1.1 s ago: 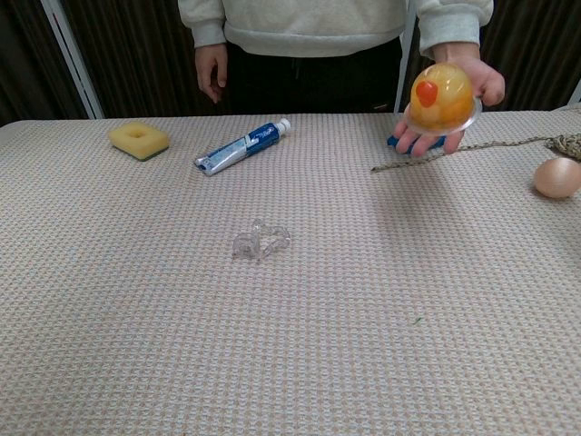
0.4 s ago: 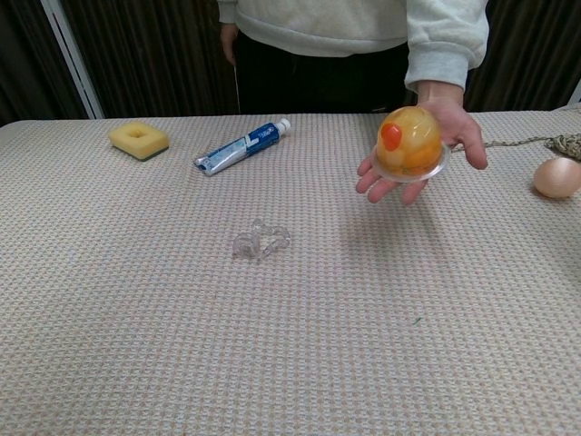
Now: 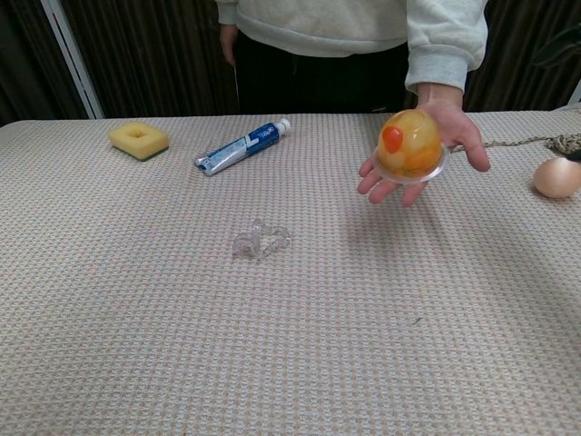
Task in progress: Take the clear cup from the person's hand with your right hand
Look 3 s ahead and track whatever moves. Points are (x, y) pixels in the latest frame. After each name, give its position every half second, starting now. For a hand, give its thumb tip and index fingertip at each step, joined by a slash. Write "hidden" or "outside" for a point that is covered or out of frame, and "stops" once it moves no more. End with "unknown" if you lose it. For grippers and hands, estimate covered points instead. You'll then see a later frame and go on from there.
clear cup of orange fruit jelly: (410, 147) (398, 150) (388, 152) (378, 131) (443, 92) (572, 165) (563, 256)
five-fingered robot hand: (566, 156)/(533, 63) (415, 158)/(385, 80) (385, 172)/(368, 115) (376, 153)/(364, 96) (444, 118)/(428, 58) (579, 184)/(572, 134) (577, 279)/(549, 228)
human hand on the right: (484, 170)/(407, 205) (469, 173)/(394, 207) (457, 179)/(382, 208) (450, 189)/(376, 204) (454, 185)/(380, 207) (453, 179)/(381, 203) (455, 177)/(382, 201)

